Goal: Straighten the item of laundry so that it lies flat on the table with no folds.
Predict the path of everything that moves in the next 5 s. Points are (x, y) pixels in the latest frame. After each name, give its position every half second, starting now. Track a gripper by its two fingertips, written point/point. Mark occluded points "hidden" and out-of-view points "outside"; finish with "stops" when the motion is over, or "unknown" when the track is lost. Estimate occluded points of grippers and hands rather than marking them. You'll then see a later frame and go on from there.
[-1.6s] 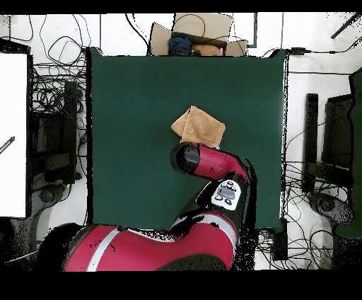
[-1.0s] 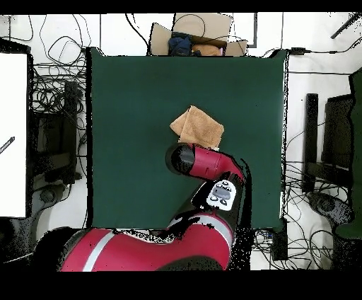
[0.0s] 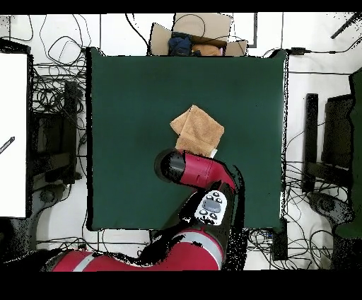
tan towel: (199, 133) (199, 133) (199, 133) (199, 133) (199, 133) (199, 133) (199, 132) (201, 132) (202, 130) (202, 126) (201, 123)
gripper: (191, 160)/(201, 160) (191, 162)/(202, 161) (190, 165)/(201, 164) (190, 167)/(200, 166) (191, 166)/(200, 165) (191, 165)/(201, 163) (192, 165)/(202, 163) (197, 164)/(206, 162) (206, 160)/(215, 158) (207, 156)/(216, 154) (206, 152)/(215, 150)

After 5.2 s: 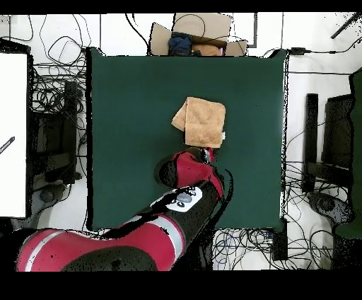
tan towel: (201, 121) (203, 121) (203, 120) (202, 120) (201, 121) (201, 121) (201, 121) (200, 121) (198, 118) (192, 119) (184, 125)
gripper: (206, 150)/(216, 148) (211, 147)/(221, 146) (211, 143)/(222, 142) (207, 143)/(218, 142) (205, 142)/(213, 142) (209, 142)/(209, 142) (209, 142)/(209, 142) (209, 142)/(209, 142) (205, 140)/(205, 140) (192, 142)/(192, 142) (184, 149)/(184, 149)

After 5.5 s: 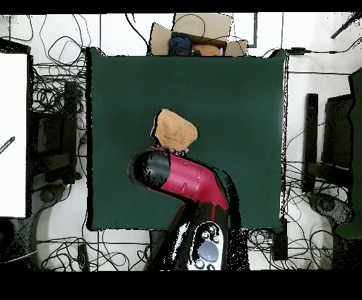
tan towel: (174, 132) (151, 142) (154, 138) (164, 143) (166, 151) (161, 154) (158, 155) (162, 153) (166, 148) stops
gripper: (167, 156)/(167, 156) (149, 158)/(149, 158) (152, 156)/(152, 156) (159, 166)/(159, 166) (160, 174)/(160, 174) (150, 176)/(150, 176) (141, 179)/(141, 179) (151, 177)/(151, 177) (161, 168)/(161, 168) stops

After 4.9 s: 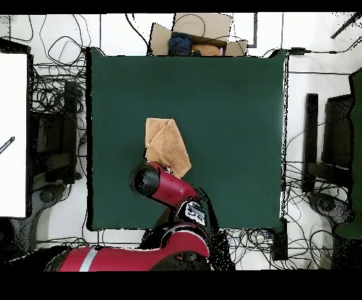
tan towel: (167, 147) (163, 148) (151, 154) (143, 159) (145, 156) (139, 156) (128, 161) (116, 172) (114, 177) (116, 176) (114, 178)
gripper: (160, 167)/(160, 167) (150, 167)/(150, 167) (128, 176)/(128, 176) (120, 182)/(120, 182) (126, 178)/(126, 178) (121, 184)/(121, 184) (115, 189)/(115, 189) (106, 194)/(106, 194) (105, 195)/(105, 195) (106, 194)/(106, 194) (100, 201)/(100, 201)

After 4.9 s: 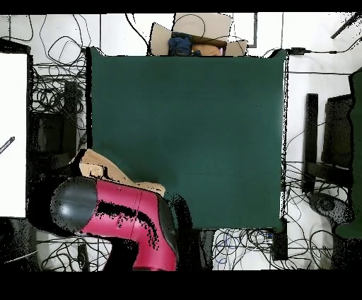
tan towel: (114, 178) (111, 179) (114, 177) (122, 167) (118, 175) (116, 177) (116, 179) (116, 182) (123, 179) (128, 173) (134, 170)
gripper: (103, 199)/(103, 199) (98, 201)/(98, 201) (102, 195)/(102, 195) (110, 183)/(110, 183) (107, 188)/(107, 188) (103, 191)/(103, 191) (101, 195)/(101, 195) (103, 196)/(103, 196) (109, 194)/(109, 194) (117, 191)/(117, 191) (126, 191)/(126, 191)

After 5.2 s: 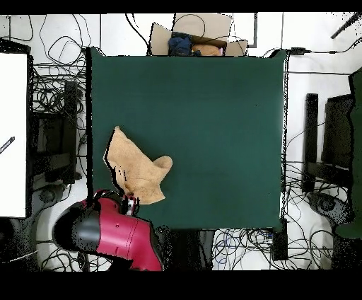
tan towel: (137, 169) (141, 165) (148, 162) (152, 162) (156, 163) stops
gripper: (128, 191)/(128, 191) (131, 187)/(131, 187) (134, 181)/(134, 181) (147, 180)/(147, 180) (161, 178)/(161, 178) (164, 179)/(164, 179) (164, 178)/(164, 178) (164, 179)/(164, 179) (166, 179)/(166, 179) (170, 181)/(170, 181) (170, 176)/(170, 176)

